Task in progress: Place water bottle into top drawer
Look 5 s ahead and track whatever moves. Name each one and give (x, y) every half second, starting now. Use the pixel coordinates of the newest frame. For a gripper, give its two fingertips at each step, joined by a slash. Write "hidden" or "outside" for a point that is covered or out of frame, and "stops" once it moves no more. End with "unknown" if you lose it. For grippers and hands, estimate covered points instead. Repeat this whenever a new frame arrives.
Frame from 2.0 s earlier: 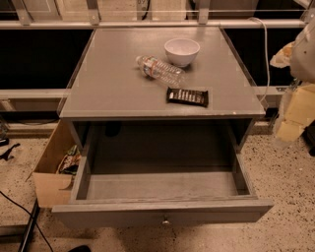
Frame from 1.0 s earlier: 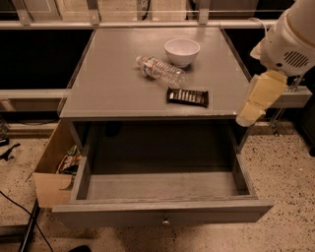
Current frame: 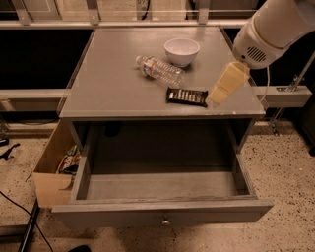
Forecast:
robot gripper: (211, 103)/(230, 51) (195, 95)/(215, 49) (179, 86)/(200, 46) (162, 81)/(183, 46) (153, 81)/(174, 48) (149, 82)/(171, 51) (148, 83)/(171, 54) (148, 86)/(171, 57) (149, 87)/(171, 59) (154, 87)/(169, 65) (159, 83)/(168, 68)

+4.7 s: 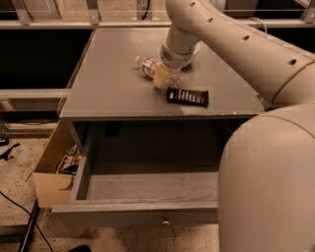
clear plastic water bottle: (160, 72) (160, 69) (168, 68) (179, 67) (197, 72) (207, 78) (213, 83) (219, 90) (223, 106) (221, 123) (211, 139)
robot gripper: (157, 86)/(166, 70) (160, 82)/(169, 67) (170, 82)/(178, 67) (185, 82)/(192, 67) (205, 88)/(212, 70) (217, 94)/(223, 73) (224, 99)/(229, 75) (231, 106)/(234, 80) (235, 122)/(237, 95) (232, 138)/(234, 112) (222, 153)/(223, 129)

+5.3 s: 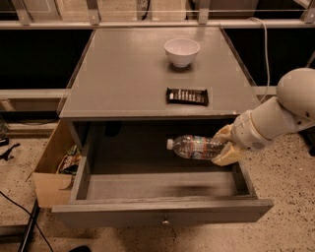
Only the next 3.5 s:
clear plastic water bottle: (203, 148) (198, 154) (188, 160) (178, 160) (172, 162) (169, 165) (171, 166) (171, 166)
robot gripper: (214, 162)/(215, 138) (210, 168)/(209, 145) (199, 172)/(198, 151) (189, 172)/(187, 151) (183, 173)/(182, 153) (181, 175)/(180, 155) (184, 177)/(183, 157) (184, 177)/(183, 157)

